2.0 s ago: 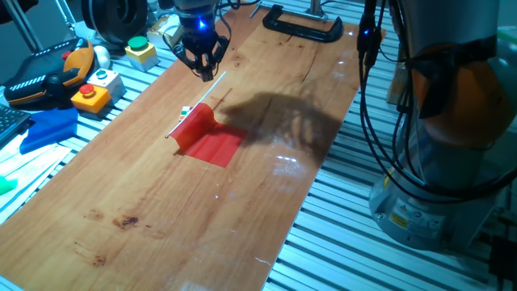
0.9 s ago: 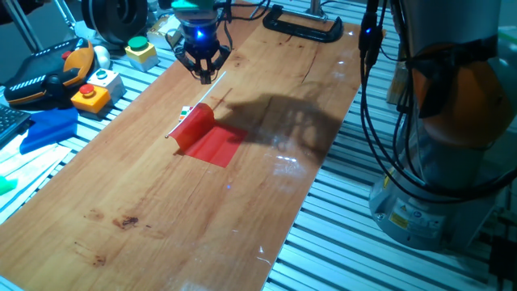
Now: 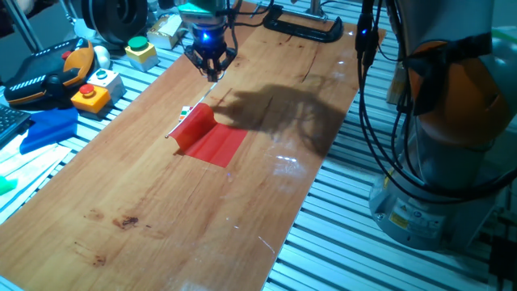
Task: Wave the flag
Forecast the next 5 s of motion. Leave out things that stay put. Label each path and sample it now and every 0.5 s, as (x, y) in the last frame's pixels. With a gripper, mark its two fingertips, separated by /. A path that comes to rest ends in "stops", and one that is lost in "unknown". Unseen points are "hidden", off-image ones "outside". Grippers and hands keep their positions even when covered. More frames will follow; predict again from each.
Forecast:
gripper: (213, 79)/(213, 79) (215, 80)/(215, 80) (215, 80)/(215, 80) (216, 79)/(216, 79) (217, 74)/(219, 75) (211, 71)/(225, 76) (212, 73)/(226, 78) (213, 76)/(226, 81) (214, 78)/(226, 82) (217, 80)/(224, 82) (219, 79)/(220, 80)

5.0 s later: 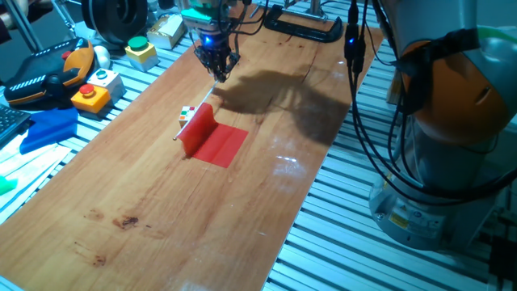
red flag on white stick: (210, 135) (204, 137) (200, 137) (212, 131) (223, 136) (226, 139) (224, 137) (221, 131) (219, 119) (217, 107) (205, 105)
gripper: (219, 79)/(220, 79) (216, 74)/(217, 74) (216, 71)/(217, 71) (221, 70)/(222, 70) (221, 71)/(222, 71) (221, 70)/(222, 70) (221, 70)/(222, 70) (218, 58)/(219, 58) (215, 44)/(217, 43) stops

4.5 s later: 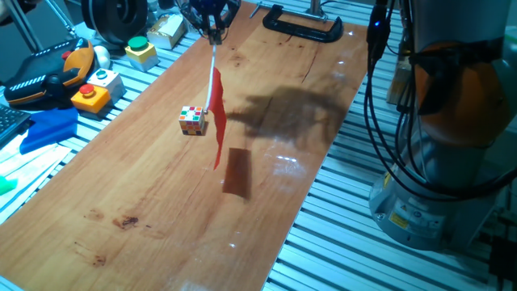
red flag on white stick: (217, 107) (205, 105) (194, 103) (184, 101) (179, 100) (169, 94) (181, 103) (192, 108) (205, 107) (216, 109) (225, 112)

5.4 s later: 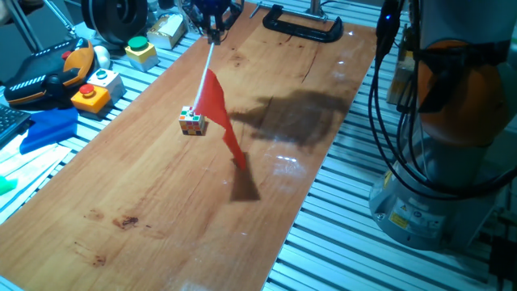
red flag on white stick: (216, 109) (200, 107) (191, 105) (189, 108) (173, 101) (168, 96) (156, 99) (145, 88) (151, 91) (157, 94) (158, 107)

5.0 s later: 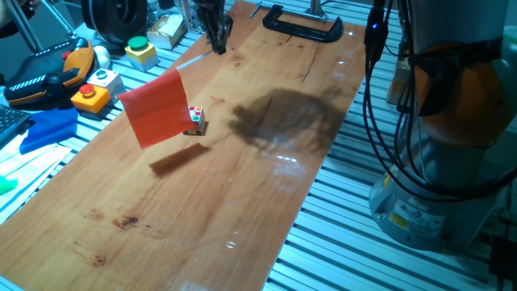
red flag on white stick: (158, 107) (168, 117) (182, 120) (193, 125) (209, 135) (220, 141) (227, 147) (234, 153) (238, 154) stops
gripper: (220, 51)/(220, 52) (220, 55)/(221, 56) (222, 56)/(223, 57) (221, 60)/(222, 60) (223, 66)/(224, 66) (222, 72)/(223, 72) (219, 80)/(220, 80) (218, 87)/(218, 87) (217, 94)/(217, 94) (216, 97)/(217, 96) (215, 99)/(219, 98)

